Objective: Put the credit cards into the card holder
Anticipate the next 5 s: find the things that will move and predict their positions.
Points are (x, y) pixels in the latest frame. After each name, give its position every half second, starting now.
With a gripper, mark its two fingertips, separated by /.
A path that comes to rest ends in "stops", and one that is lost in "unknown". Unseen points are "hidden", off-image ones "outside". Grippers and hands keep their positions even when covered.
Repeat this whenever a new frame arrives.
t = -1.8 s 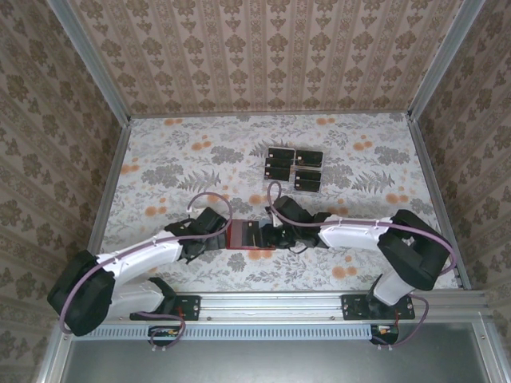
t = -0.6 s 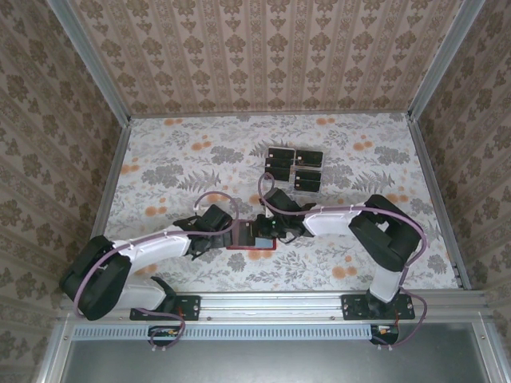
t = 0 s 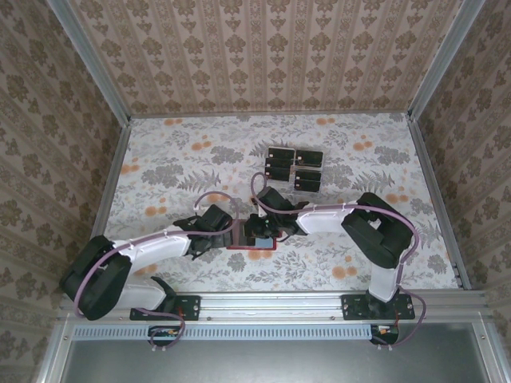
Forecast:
red card holder: (252, 235) (252, 235) (252, 235) (251, 235) (252, 235) (257, 236) stops
black credit card: (249, 234) (245, 233) (243, 233) (241, 233) (239, 233) (245, 234) stops
robot's right gripper: (246, 232)/(247, 233) (250, 228)/(257, 228) (252, 232)/(258, 232) (247, 232)/(251, 232) (237, 232)/(249, 232) (246, 235)/(258, 235) (257, 229)/(267, 228) (251, 234)/(259, 233) stops

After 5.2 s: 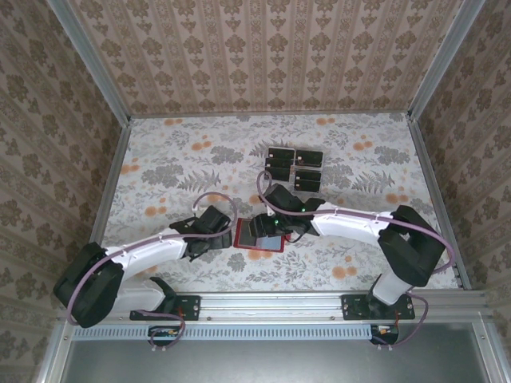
robot's left gripper: (195, 237)/(223, 235) (200, 231)/(228, 229) (203, 232)/(231, 232) (212, 233)/(239, 235) (224, 230)/(250, 236) (229, 229)/(256, 238) (226, 230)/(253, 239) (225, 230)/(252, 238) (225, 230)/(251, 238) (222, 224)/(249, 230) (203, 224)/(232, 226)
robot's right gripper: (254, 230)/(266, 228) (261, 232)/(274, 230) (255, 230)/(270, 228) (249, 227)/(263, 229) (249, 224)/(263, 229) (249, 224)/(263, 229) (251, 222)/(265, 227) (256, 222)/(270, 226) (257, 227)/(271, 231) (253, 224)/(267, 228) (242, 220)/(256, 223)

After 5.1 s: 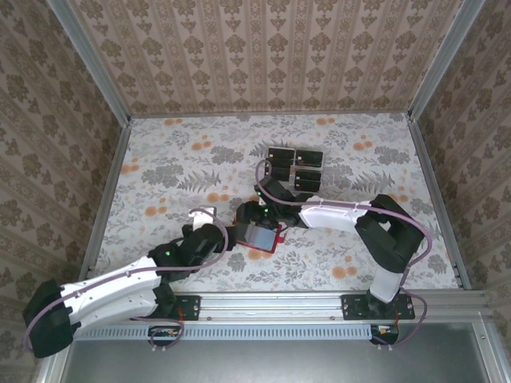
black credit card: (307, 185) (307, 185) (307, 185) (307, 185) (307, 185) (307, 185) (307, 185) (304, 186) (299, 184) (300, 186) (303, 202)
robot's left gripper: (201, 225)/(230, 226) (188, 228)/(217, 226) (191, 227)/(219, 225) (200, 214)/(227, 210) (204, 214)/(230, 210) (205, 213)/(232, 210) (207, 214)/(233, 210) (208, 215)/(234, 212) (209, 215)/(235, 212) (215, 212)/(240, 209) (223, 221)/(248, 220)
robot's right gripper: (239, 218)/(254, 222) (230, 219)/(244, 222) (268, 169)/(283, 170) (300, 178)/(311, 171) (306, 176)/(316, 168) (304, 170)/(312, 162) (307, 167)/(311, 163) (306, 171)/(307, 169) (301, 165)/(301, 165) (292, 159)/(292, 159) (306, 202)/(306, 202)

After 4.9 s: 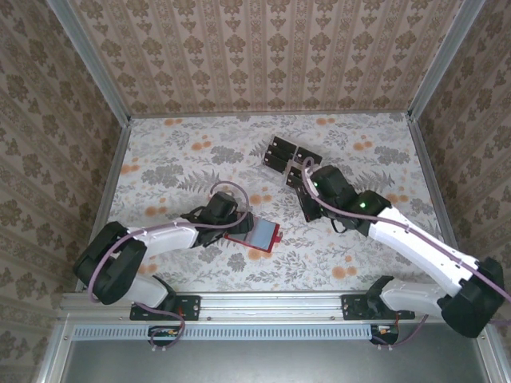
black credit card: (303, 200) (303, 207) (299, 211) (283, 219) (270, 221) (264, 223) (261, 227) (262, 229) stops
robot's left gripper: (222, 221)/(248, 220) (230, 228)/(257, 229) (228, 230)/(255, 230) (210, 229)/(238, 232) (213, 230)/(240, 234) (210, 233)/(238, 234) stops
robot's right gripper: (306, 200)/(306, 200) (308, 207)/(308, 207) (302, 211)/(302, 211) (286, 221)/(286, 221) (273, 222)/(273, 222) (268, 224)/(268, 224) (264, 227)/(264, 227) (267, 229)/(267, 229) stops

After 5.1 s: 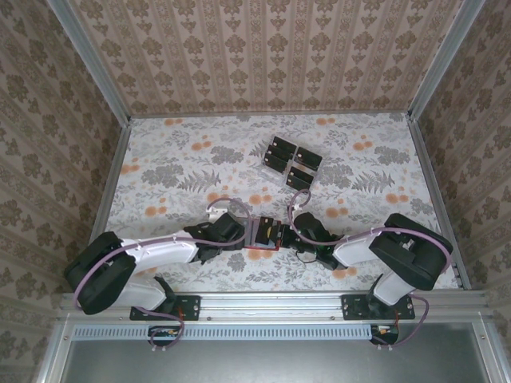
black credit card: (264, 231) (269, 230) (267, 227) (264, 227) (262, 228) (260, 230) (258, 231) (257, 234) stops
robot's right gripper: (269, 231)/(269, 231) (275, 230)/(275, 230) (271, 228)/(271, 228) (269, 228)/(269, 228) (266, 226)/(266, 226) (264, 228)/(264, 228) (263, 232)/(263, 232) (262, 235)/(262, 235) stops

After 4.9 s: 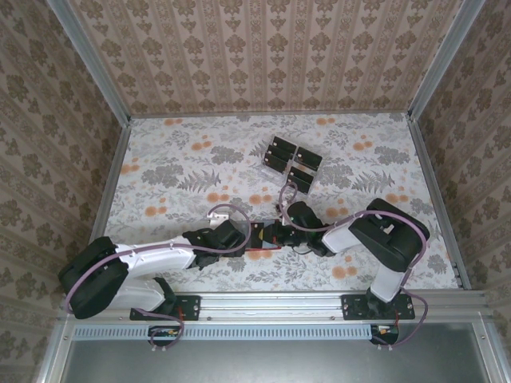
red card holder: (256, 235) (254, 235) (254, 235) (254, 235) (252, 235) (251, 235) (247, 235) stops
black credit card: (244, 236) (241, 236) (241, 236) (241, 236) (239, 235) (238, 235) (234, 235) stops
black credit card: (256, 235) (250, 235) (251, 235) (252, 235) (250, 234) (246, 234) (242, 234) stops
robot's left gripper: (209, 239)/(237, 240) (209, 239)/(236, 241) (198, 233)/(226, 231) (193, 238)/(221, 236) (196, 239)/(224, 237) (192, 235)/(221, 233) (191, 236)/(219, 233) stops
robot's right gripper: (261, 236)/(261, 236) (254, 235)/(254, 235) (256, 235)/(266, 236) (255, 235)/(262, 235) (255, 235)/(256, 235) (250, 233)/(252, 233) (244, 234)/(246, 234) (239, 233)/(241, 233) (239, 227)/(246, 227) (242, 234)/(249, 233) (241, 234)/(245, 234)

